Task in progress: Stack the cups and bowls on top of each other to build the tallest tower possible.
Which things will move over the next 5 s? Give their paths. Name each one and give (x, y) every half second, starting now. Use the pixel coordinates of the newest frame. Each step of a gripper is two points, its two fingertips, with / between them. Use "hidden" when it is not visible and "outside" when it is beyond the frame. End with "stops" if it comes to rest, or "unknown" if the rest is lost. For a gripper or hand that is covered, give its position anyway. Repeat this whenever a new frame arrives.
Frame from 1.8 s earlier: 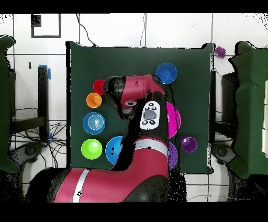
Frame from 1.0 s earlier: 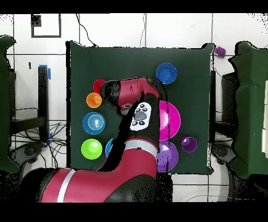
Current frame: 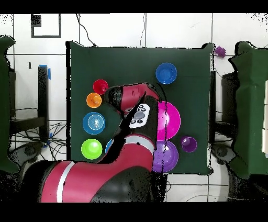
large pink bowl: (160, 121) (160, 121) (160, 121) (160, 121) (160, 121) (160, 121) (160, 120) (160, 120) (160, 116) (159, 109) (161, 103)
robot gripper: (137, 127)/(148, 124) (138, 128)/(148, 124) (138, 128)/(148, 124) (138, 128)/(148, 125) (139, 129)/(149, 125) (141, 128)/(147, 126) (142, 128)/(146, 126) (143, 127)/(145, 126) (143, 124)/(146, 123) (143, 118)/(145, 117) (144, 112)/(147, 111)

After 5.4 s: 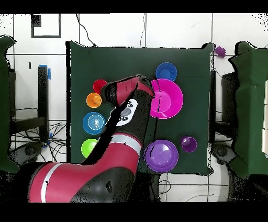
large pink bowl: (163, 99) (163, 98) (163, 98) (162, 99) (162, 101) (165, 94) (166, 83) (167, 78) (172, 78) (179, 78) (175, 78)
robot gripper: (146, 108)/(149, 107) (146, 108)/(149, 106) (146, 108)/(148, 107) (143, 111)/(146, 109) (142, 113)/(145, 111) (145, 108)/(148, 106) (148, 99)/(151, 96) (151, 94)/(153, 92) (156, 94)/(159, 92) (164, 94)/(166, 92) (161, 94)/(163, 91)

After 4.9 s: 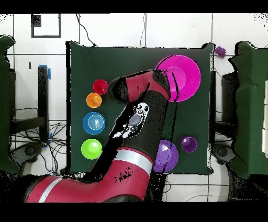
large pink bowl: (177, 78) (172, 78) (168, 72) (169, 64) (170, 55) (168, 56) (165, 64) (166, 66) (169, 63) (171, 61) (171, 61)
robot gripper: (162, 94)/(165, 92) (157, 93)/(159, 91) (154, 87)/(156, 85) (154, 80)/(156, 78) (154, 72)/(157, 70) (153, 72)/(156, 70) (151, 80)/(154, 78) (152, 81)/(155, 79) (155, 79)/(157, 77) (156, 78)/(159, 76) (157, 78)/(159, 76)

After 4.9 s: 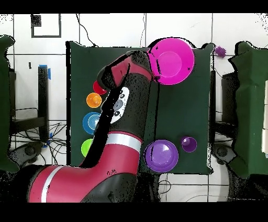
large pink bowl: (171, 61) (172, 61) (172, 62) (172, 64) (172, 67) (171, 70) (170, 71) (169, 72) (169, 72) (171, 72) (175, 73)
robot gripper: (157, 78)/(159, 76) (157, 78)/(159, 76) (157, 78)/(160, 76) (158, 80)/(160, 78) (158, 83)/(160, 81) (158, 86)/(160, 84) (156, 87)/(159, 85) (155, 87)/(158, 85) (156, 87)/(159, 85) (158, 87)/(161, 85) (162, 88)/(165, 85)

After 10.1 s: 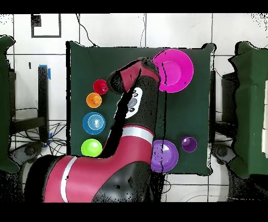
large pink bowl: (172, 71) (171, 70) (170, 68) (169, 68) (168, 69) (167, 70) (167, 70) (167, 69) (168, 69) (169, 67) (169, 64)
robot gripper: (159, 85)/(162, 83) (158, 85)/(161, 83) (157, 83)/(159, 81) (156, 83)/(159, 81) (155, 84)/(158, 82) (154, 84)/(157, 82) (154, 84)/(157, 82) (154, 84)/(157, 82) (153, 85)/(159, 80) (152, 85)/(160, 78) (152, 82)/(160, 75)

